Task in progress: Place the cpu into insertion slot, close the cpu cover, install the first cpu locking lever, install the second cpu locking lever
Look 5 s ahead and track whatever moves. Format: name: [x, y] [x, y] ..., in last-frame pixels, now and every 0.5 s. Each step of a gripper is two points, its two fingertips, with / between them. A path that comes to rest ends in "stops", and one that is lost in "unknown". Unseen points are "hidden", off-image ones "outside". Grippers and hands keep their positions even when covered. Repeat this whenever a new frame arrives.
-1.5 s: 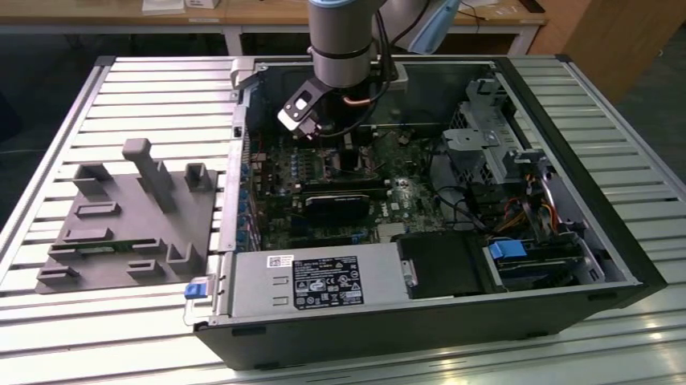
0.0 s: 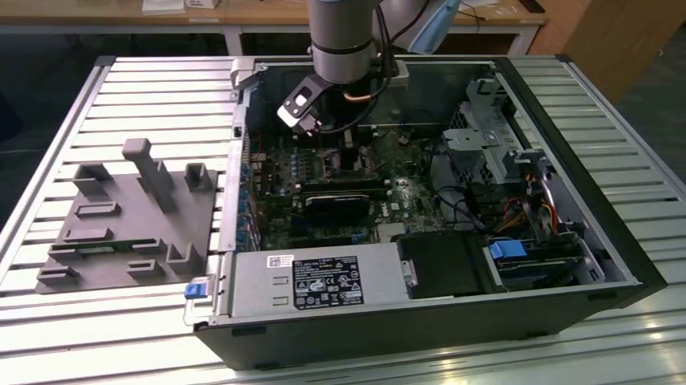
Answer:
gripper: [347, 173]/[345, 156] [347, 170]/[345, 160] [346, 166]/[346, 164] [346, 165]/[346, 165] [346, 162]/[346, 162] [347, 157]/[347, 157] [347, 153]/[347, 153] stops

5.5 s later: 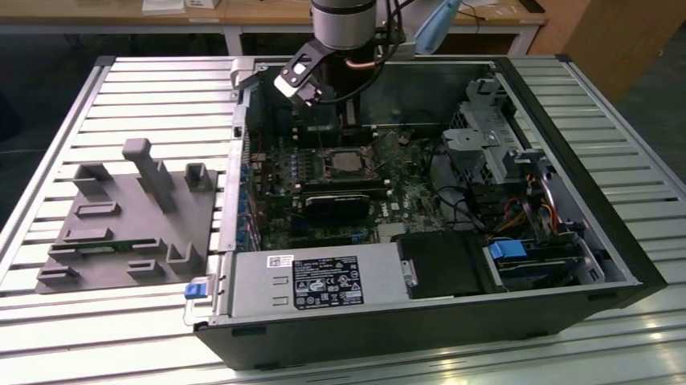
gripper: [348, 147]/[348, 146] [348, 144]/[348, 144] [348, 144]/[348, 144] [350, 144]/[350, 144] [353, 144]/[353, 144] [357, 144]/[357, 144] [361, 144]/[361, 143] [365, 143]/[365, 143] [370, 143]/[370, 143] [376, 143]/[376, 143] [381, 143]/[381, 143]

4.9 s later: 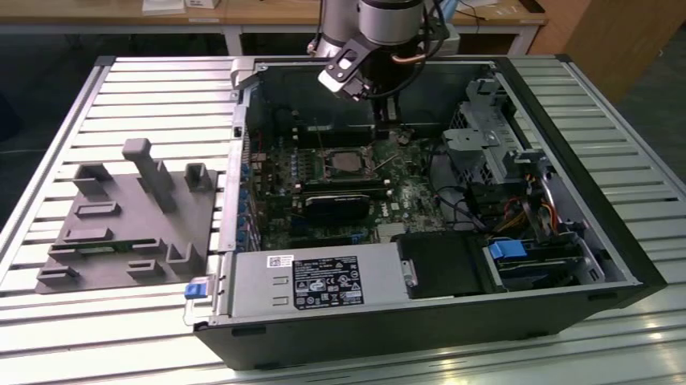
gripper: [380, 143]/[380, 143] [385, 142]/[385, 142] [390, 142]/[390, 142] [394, 142]/[394, 142] [399, 142]/[399, 142] [406, 142]/[406, 141] [409, 143]/[409, 143] [409, 146]/[409, 146] [409, 149]/[409, 149] [409, 149]/[409, 149] [402, 150]/[402, 150]

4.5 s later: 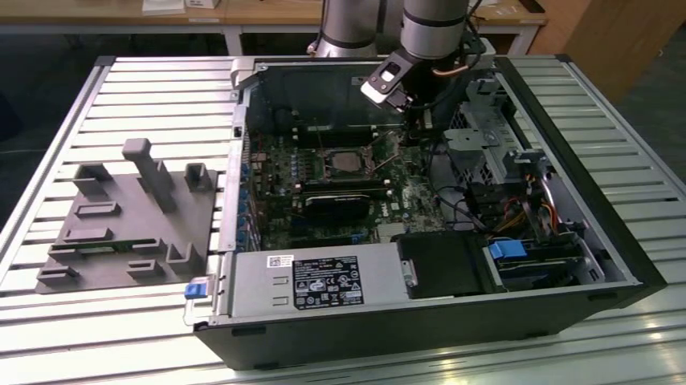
metal CPU socket cover: [381, 151] [378, 150] [376, 149] [374, 149] [374, 149] [372, 148] [369, 148] [363, 148] [359, 149] stops
gripper: [409, 149]/[409, 149] [402, 150]/[402, 150] [394, 150]/[394, 150] [388, 151]/[388, 151] [386, 151]/[386, 151] [384, 151]/[384, 151] [378, 151]/[378, 151] [370, 151]/[370, 151] stops

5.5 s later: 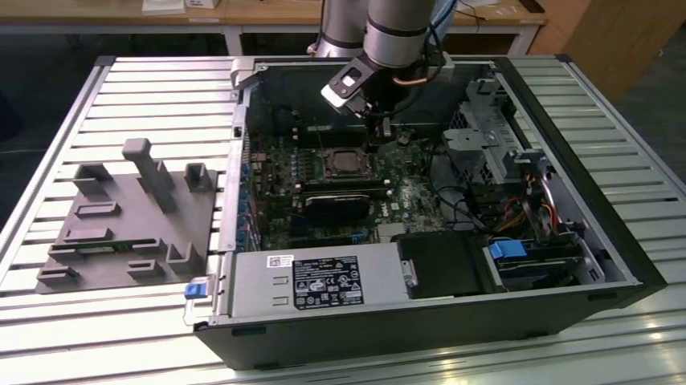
metal CPU socket cover: [356, 151] [350, 157] [347, 162] stops
gripper: [370, 155]/[370, 155] [368, 156]/[368, 156] [360, 157]/[360, 157] [350, 158]/[350, 158] stops

